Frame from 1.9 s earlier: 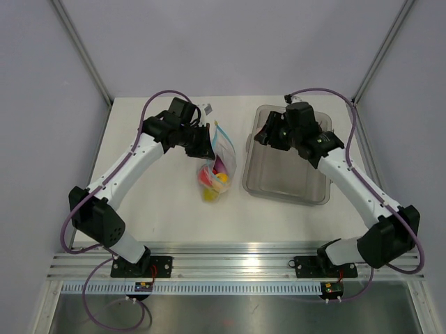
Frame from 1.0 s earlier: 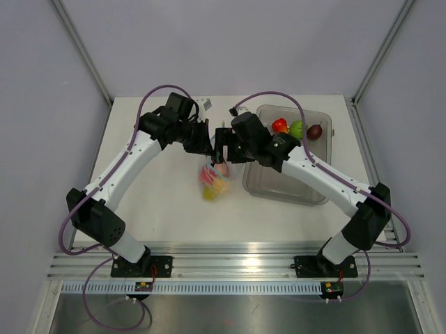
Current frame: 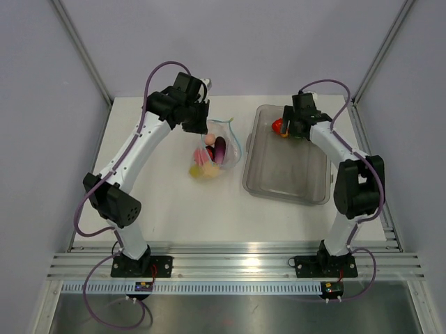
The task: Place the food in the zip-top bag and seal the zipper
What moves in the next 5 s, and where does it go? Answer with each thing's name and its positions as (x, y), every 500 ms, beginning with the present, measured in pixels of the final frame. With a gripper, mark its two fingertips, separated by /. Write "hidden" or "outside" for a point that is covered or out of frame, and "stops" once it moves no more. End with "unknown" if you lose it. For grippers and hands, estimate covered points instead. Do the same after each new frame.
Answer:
green toy cabbage: (299, 129) (299, 129) (299, 129) (301, 129) (261, 121) (226, 123) (221, 139) (222, 153) (223, 158) stops
robot's right gripper: (285, 131)/(305, 134) (282, 126)/(302, 125) (290, 130)/(309, 131) (291, 133)/(307, 135) (253, 124)/(271, 123) (214, 130)/(232, 126) (214, 140)/(231, 137) (215, 147)/(234, 142) (241, 134)/(260, 132) (275, 125)/(296, 127) (270, 122)/(290, 124)

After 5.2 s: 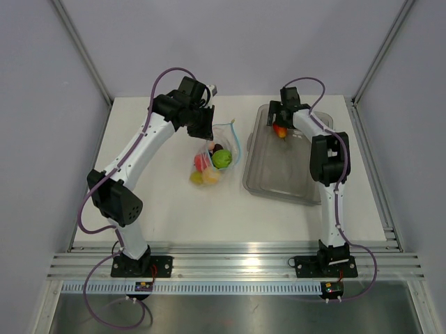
red-orange toy pear: (280, 128) (282, 134) (251, 130) (224, 149) (214, 160) stops
dark red round fruit: hidden hidden hidden (316, 131) hidden hidden hidden (314, 131) (310, 136) (269, 132) (228, 146)
robot's right gripper: (271, 125)/(288, 127) (275, 131)/(290, 134) (239, 123)/(256, 123) (216, 139)/(234, 137) (227, 134)/(247, 132) (299, 129)/(319, 130) (305, 127)/(323, 125) (306, 131)/(322, 130) (304, 136)/(319, 136) (265, 127)/(280, 128) (220, 147)/(234, 145)

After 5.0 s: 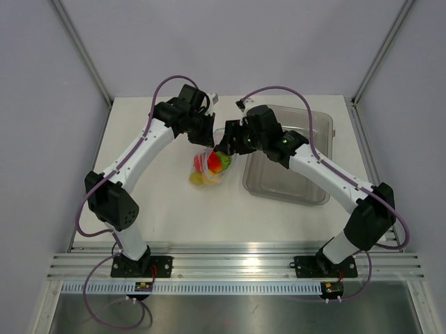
green toy cabbage: (222, 160) (223, 160) (223, 159) (226, 161) (229, 163) (228, 165) (226, 168) stops
dark red round fruit: (224, 147) (226, 157) (227, 164) hidden hidden hidden (215, 175) (213, 174) stops
robot's left gripper: (213, 145)/(213, 145) (213, 145)/(213, 145) (212, 144)/(212, 144) (189, 133)/(208, 139) (217, 158)/(234, 170) (227, 161)/(227, 161) (220, 165)/(220, 166) (219, 165)/(219, 165) (219, 166)/(219, 166) (218, 167)/(218, 167) (214, 160)/(221, 165)
robot's right gripper: (219, 148)/(234, 145) (225, 140)/(240, 138) (237, 145)/(237, 145) (234, 146)/(234, 146) (229, 150)/(229, 150) (225, 149)/(230, 151) (252, 134)/(264, 130) (244, 160)/(250, 149) (239, 155)/(242, 145) (239, 151)/(239, 151) (240, 152)/(240, 152)

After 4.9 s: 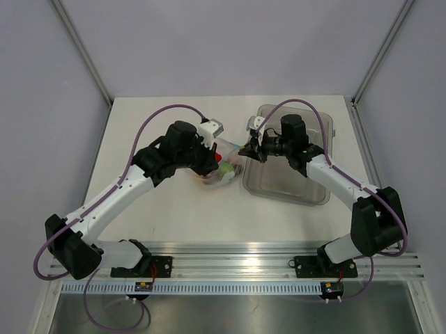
pale pink egg: (233, 159) (233, 159) hidden (236, 165) (237, 166) (237, 166) (238, 168) (238, 168) (241, 163) (238, 165) (234, 164)
red-orange toy pear: (214, 159) (205, 166) (206, 165) (207, 165) (207, 166) (208, 166) (209, 166) (210, 165) (216, 163) (213, 161) (210, 156)
robot's left gripper: (217, 165)/(218, 166) (223, 138)/(233, 155) (239, 147)/(244, 162) (242, 155)/(242, 155) (242, 156)/(242, 156) (241, 154)/(244, 164) (247, 157)/(247, 162) (246, 158)/(246, 159) (218, 155)/(219, 156) (187, 160)/(187, 161) (175, 160)/(175, 160)
robot's right gripper: (239, 151)/(239, 151) (242, 154)/(242, 154) (243, 157)/(243, 157) (244, 158)/(244, 155) (243, 158)/(244, 156) (243, 158)/(243, 158) (243, 161)/(243, 161) (245, 160)/(245, 160) (250, 151)/(250, 151) (247, 144)/(247, 144) (244, 139)/(244, 139)

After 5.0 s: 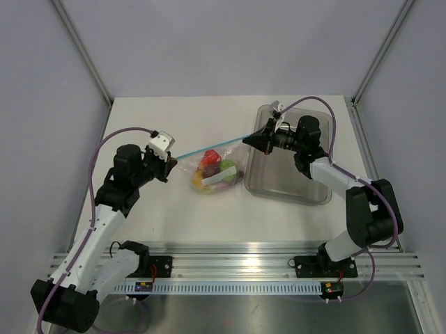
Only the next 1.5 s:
clear zip-top bag with blue zipper: (216, 166) (209, 139) (203, 144) (208, 160)
pale pink egg: (235, 164) (223, 152) (212, 129) (215, 139)
green toy cabbage: (227, 170) (222, 143) (214, 140) (219, 156)
red-orange toy pear: (210, 158) (205, 133) (199, 137) (205, 159)
dark red round fruit: (211, 171) (206, 145) (202, 152) (207, 170)
robot's left gripper: (175, 160)/(175, 160) (169, 124)/(169, 124) (150, 134)/(174, 142) (141, 154)/(167, 158)
robot's right gripper: (244, 139)/(244, 139) (237, 107)/(237, 107) (234, 132)/(246, 117) (289, 138)/(314, 143)

